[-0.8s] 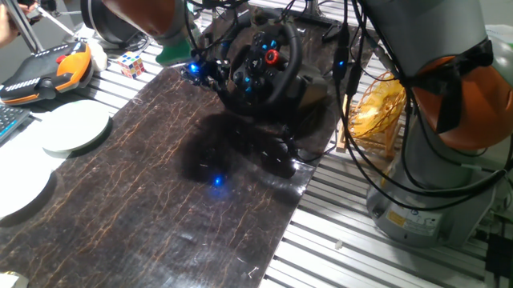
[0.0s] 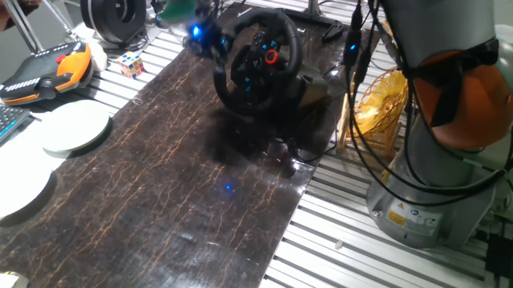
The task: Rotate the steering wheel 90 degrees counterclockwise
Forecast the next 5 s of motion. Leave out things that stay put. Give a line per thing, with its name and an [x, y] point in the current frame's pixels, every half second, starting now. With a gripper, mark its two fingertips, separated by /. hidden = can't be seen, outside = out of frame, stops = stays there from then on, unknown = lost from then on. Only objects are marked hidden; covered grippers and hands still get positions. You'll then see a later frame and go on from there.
gripper: [217, 62]/[224, 61] [227, 43]/[227, 43] [229, 40]/[229, 40] [229, 40]/[229, 40] [228, 40]/[228, 40] [228, 39]/[228, 39] [228, 40]/[228, 40] [223, 49]/[223, 49] [216, 55]/[216, 55] [214, 68]/[214, 68] [208, 71]/[208, 71]

